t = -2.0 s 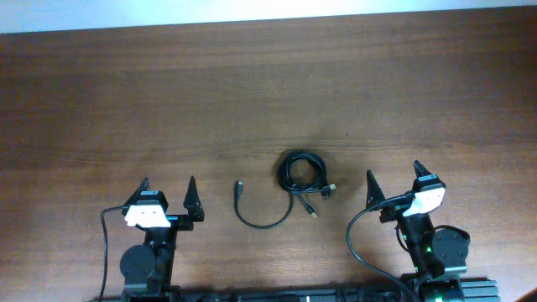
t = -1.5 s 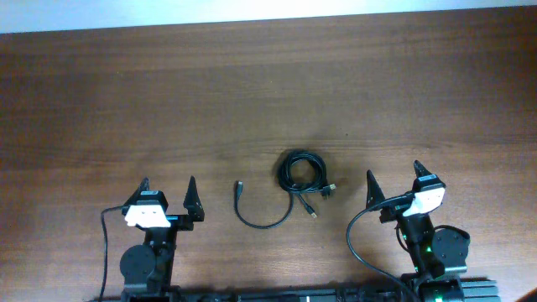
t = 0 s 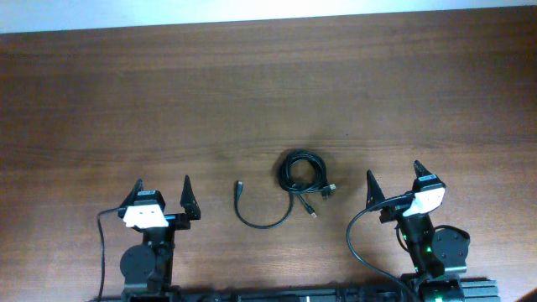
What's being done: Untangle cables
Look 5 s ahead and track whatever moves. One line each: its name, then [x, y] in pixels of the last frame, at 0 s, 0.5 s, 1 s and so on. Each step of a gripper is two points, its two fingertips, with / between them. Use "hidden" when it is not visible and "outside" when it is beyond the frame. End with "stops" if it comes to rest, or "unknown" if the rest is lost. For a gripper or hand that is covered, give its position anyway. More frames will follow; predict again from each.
long black cable: [299, 176] [299, 176] [299, 176] [299, 176] [299, 176] [299, 176] [299, 176] [299, 176] [299, 176] [291, 175] [273, 173]
short black cable: [304, 174] [304, 174] [304, 174] [304, 174] [304, 174] [304, 174] [304, 174] [304, 174] [304, 174] [296, 173] [278, 170]
medium black cable: [301, 174] [301, 174] [301, 174] [301, 174] [301, 174] [301, 174] [301, 174] [301, 174] [301, 174] [294, 173] [276, 170]
robot's left gripper: [143, 181]/[187, 177] [154, 174]/[198, 177] [157, 174]/[201, 180] [163, 169]/[205, 173] [210, 160]/[239, 173] [224, 168]/[247, 176] [254, 173]/[274, 167] [276, 185]/[291, 176] [276, 182]/[290, 174] [284, 181]/[286, 180] [257, 167]/[258, 166]

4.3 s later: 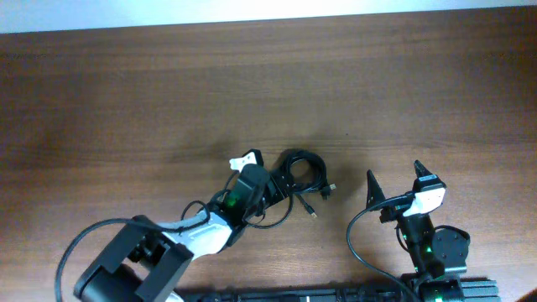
long black cable: [299, 176] [280, 174] [262, 172] [259, 171] [261, 169] [261, 169] [260, 171] [256, 161] [252, 158] [251, 164] [251, 171]
short black cable: [304, 174] [285, 171] [267, 168] [265, 166] [267, 165] [268, 165] [267, 168] [261, 155] [255, 151] [254, 158] [253, 164]
medium black cable: [301, 174] [283, 171] [265, 168] [263, 166] [265, 165] [265, 165] [265, 168] [259, 156] [254, 152] [252, 158] [251, 165]
robot's left gripper: [279, 184]/[292, 176] [281, 178]/[283, 177] [244, 169]/[245, 167] [227, 141]/[266, 148] [210, 115]/[252, 127] [238, 127]/[260, 141] [252, 149]/[264, 158] [257, 149]/[257, 149] [222, 171]/[235, 147] [212, 158]/[230, 152] [222, 163]/[230, 162]

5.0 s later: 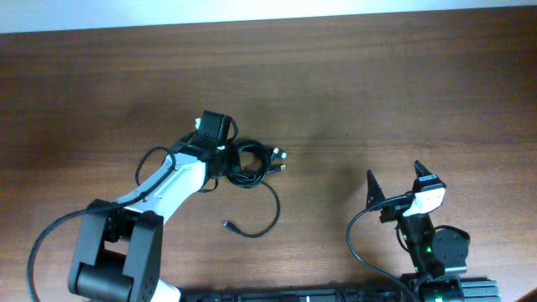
long black cable: [251, 171] [251, 172] [250, 173] [243, 179] [236, 185] [232, 190] [236, 185] [237, 175] [239, 166] [268, 163] [284, 168]
short black cable: [253, 164] [253, 164] [252, 165] [244, 171] [236, 178] [232, 182] [236, 178] [237, 168] [239, 158] [270, 157] [285, 167]
medium black cable: [251, 165] [251, 165] [250, 167] [243, 173] [235, 179] [231, 184] [234, 180] [236, 170] [238, 160] [269, 159] [283, 167]
robot's left gripper: [222, 163]/[230, 162] [227, 161]/[229, 160] [223, 152]/[225, 151] [221, 164]/[221, 164] [215, 181]/[227, 167] [213, 200]/[218, 196] [211, 201]/[223, 191] [208, 201]/[217, 194] [214, 183]/[214, 183] [252, 159]/[252, 159] [276, 171]/[276, 171]
robot's right gripper: [370, 171]/[412, 162] [370, 171]/[412, 162] [370, 171]/[412, 162] [338, 204]/[348, 192] [332, 197]/[346, 200] [329, 203]/[344, 204] [329, 203]/[344, 204] [329, 204]/[344, 206] [330, 187]/[346, 180] [282, 180]/[290, 175] [303, 170]/[305, 170]

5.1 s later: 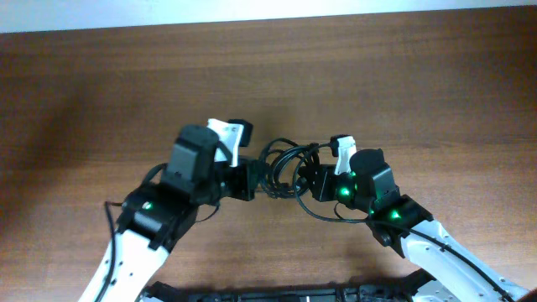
long black cable: [286, 169] [186, 180] [247, 178] [275, 177] [281, 176] [295, 170] [303, 169] [305, 173] [300, 164] [300, 157] [309, 151]
short black cable: [286, 169] [186, 180] [247, 178] [277, 178] [289, 180] [299, 176] [303, 175] [304, 180] [307, 174] [303, 163] [309, 155]
medium black cable: [284, 169] [186, 180] [246, 177] [270, 175] [265, 170] [286, 166] [301, 165] [304, 169] [290, 156] [292, 152] [305, 148]
robot's left gripper: [268, 167]/[268, 167] [184, 180]/[184, 180] [240, 163]/[240, 163] [272, 176]/[272, 176] [204, 165]/[204, 165] [215, 175]/[254, 165] [250, 161]/[278, 145] [289, 158]/[289, 158] [221, 120]/[221, 120] [225, 154]/[245, 144] [263, 166]/[285, 161]
robot's right gripper: [302, 170]/[305, 170] [309, 171]/[312, 171] [292, 172]/[318, 166] [285, 183]/[304, 161] [309, 173]/[309, 173] [310, 175]/[310, 175] [310, 177]/[310, 177] [312, 182]/[312, 181] [321, 182]/[321, 182] [303, 164]/[303, 164] [314, 155]/[314, 155]

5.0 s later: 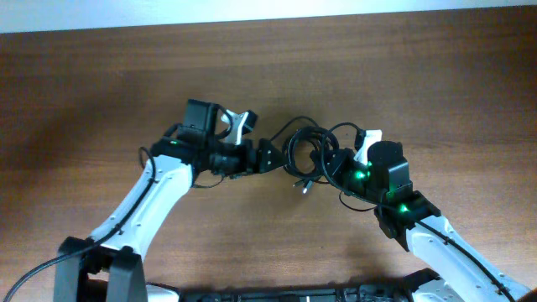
long black cable: [309, 151] [301, 157] [287, 151] [294, 155] [306, 161] [312, 162] [306, 153] [301, 144] [285, 141] [294, 139] [297, 136]
short black cable: [309, 155] [301, 161] [286, 152] [293, 155] [305, 161] [310, 161] [304, 151] [298, 141] [275, 131] [266, 132] [264, 131]
medium black cable: [305, 148] [299, 155] [286, 149] [293, 153] [305, 160] [310, 161] [305, 151] [300, 142] [280, 137] [268, 141] [269, 129]
robot's left gripper: [263, 166]/[285, 161] [276, 162]/[296, 158] [266, 142]/[267, 142] [277, 165]/[278, 166] [293, 158]/[294, 158] [271, 167]/[291, 158] [279, 147]/[299, 166] [305, 154]/[306, 154] [249, 130]/[250, 130] [254, 140]/[255, 139] [245, 105]/[248, 105]
robot's right gripper: [314, 155]/[314, 155] [305, 163]/[305, 163] [309, 174]/[324, 178] [330, 175]/[345, 169] [313, 178]/[321, 178] [328, 156]/[328, 156] [323, 178]/[323, 178] [322, 179]/[322, 179] [298, 163]/[317, 154] [337, 140]/[372, 149] [351, 149]/[378, 165]

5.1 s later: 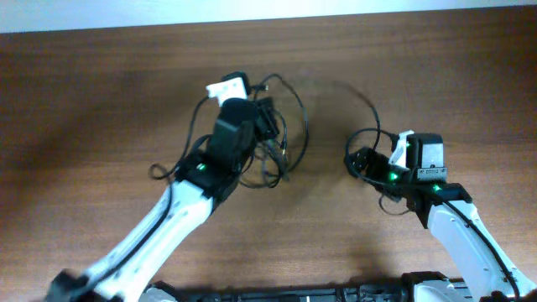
long black cable: [296, 136] [293, 142] [293, 142] [292, 143] [289, 143] [286, 141] [283, 138] [292, 138] stops
short black cable: [263, 131] [258, 129] [258, 129] [258, 129] [260, 129] [258, 127] [255, 125] [256, 124] [244, 127] stops
medium black cable: [270, 126] [262, 138] [260, 130] [263, 125] [270, 116] [256, 103] [243, 91] [146, 94] [86, 88] [62, 92] [39, 80]
robot's left gripper: [258, 104]/[272, 100] [245, 138]/[276, 132] [260, 145]/[260, 145] [257, 132]/[257, 132] [271, 111]/[271, 111] [245, 88]/[245, 88] [225, 71]/[225, 71] [150, 61]/[150, 61] [9, 30]/[9, 30] [17, 28]/[17, 28] [79, 68]/[79, 68]
robot's right gripper: [346, 160]/[372, 177] [344, 180]/[371, 199] [344, 185]/[371, 204] [333, 172]/[355, 189] [293, 131]/[312, 145] [250, 157]/[275, 158] [266, 174]/[267, 174] [345, 172]/[345, 172] [345, 177]/[351, 180] [330, 166]/[362, 179] [331, 166]/[362, 179]

